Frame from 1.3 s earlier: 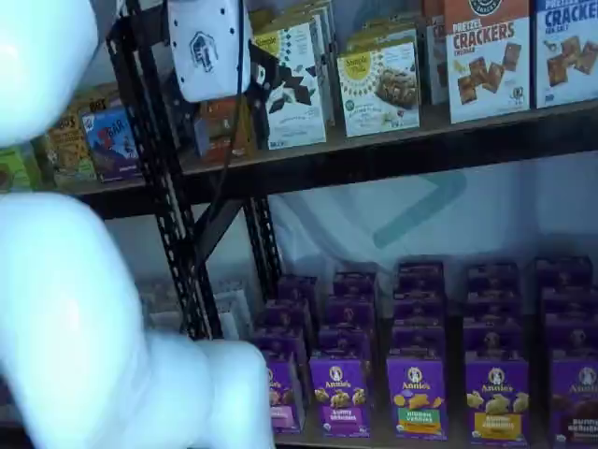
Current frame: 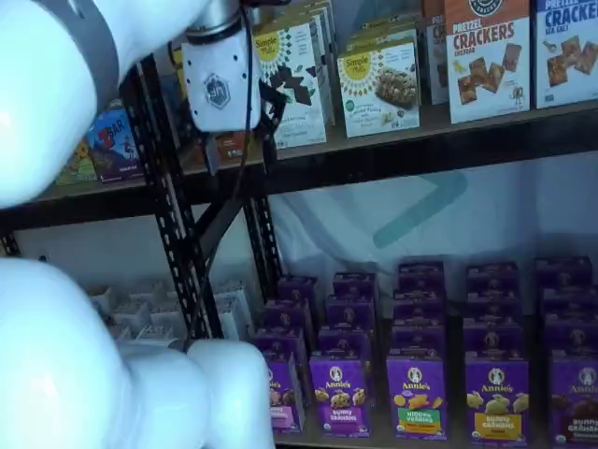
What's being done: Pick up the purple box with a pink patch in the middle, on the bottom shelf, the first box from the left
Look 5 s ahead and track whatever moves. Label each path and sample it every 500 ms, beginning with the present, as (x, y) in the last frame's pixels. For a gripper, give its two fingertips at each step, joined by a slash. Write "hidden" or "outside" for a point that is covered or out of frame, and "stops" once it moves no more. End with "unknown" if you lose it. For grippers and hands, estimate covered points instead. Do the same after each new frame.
gripper: (216, 165)/(267, 164) (226, 194)/(275, 195) (235, 223)/(281, 226) (245, 250)/(289, 254) (253, 272)/(295, 275) (256, 288)/(295, 292) (258, 300)/(297, 305) (261, 315)/(298, 319) (263, 329)/(298, 333) (263, 341)/(298, 345) (266, 349)/(300, 352)

